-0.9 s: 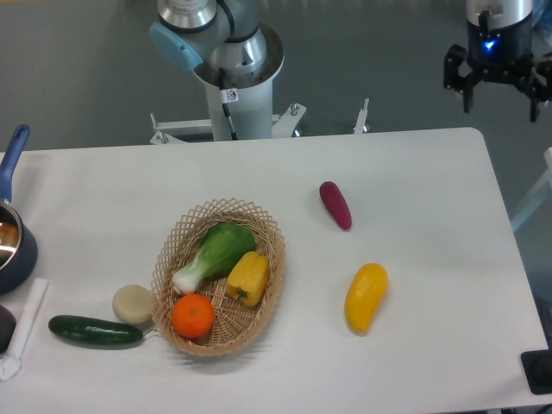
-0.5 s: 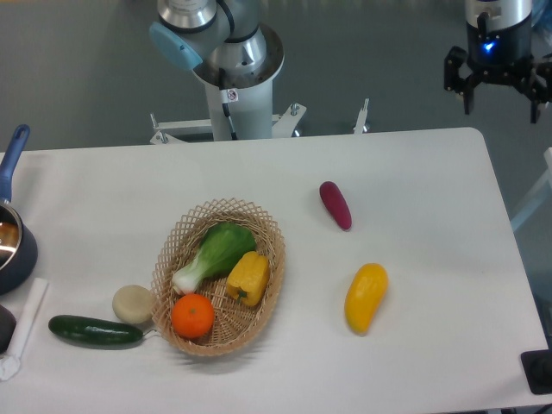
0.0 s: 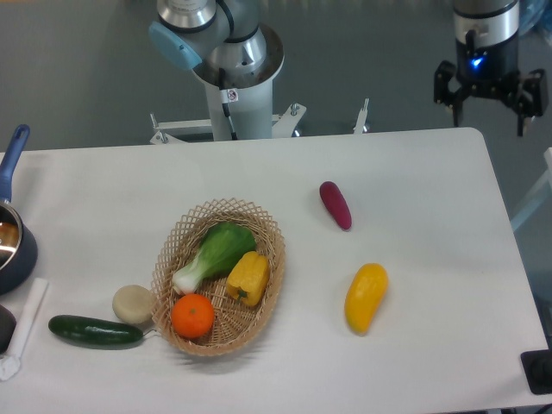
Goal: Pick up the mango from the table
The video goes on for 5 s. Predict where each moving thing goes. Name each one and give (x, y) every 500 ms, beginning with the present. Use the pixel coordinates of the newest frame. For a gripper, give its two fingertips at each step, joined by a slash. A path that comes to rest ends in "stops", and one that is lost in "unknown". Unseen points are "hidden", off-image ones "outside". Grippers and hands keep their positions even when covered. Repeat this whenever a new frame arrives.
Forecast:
yellow mango: (366, 298) (366, 298) (366, 298) (366, 298) (366, 298) (366, 298) (366, 298) (366, 298) (364, 298) (369, 296) (399, 284)
gripper: (519, 131)/(460, 122) (488, 169)/(430, 165) (453, 226)/(400, 225) (430, 258)/(381, 253) (403, 268)/(357, 255) (395, 276)/(352, 260) (396, 285)/(353, 268) (393, 290)/(350, 272) (388, 292)/(349, 276) (376, 289)/(361, 283) (409, 293)/(390, 289)

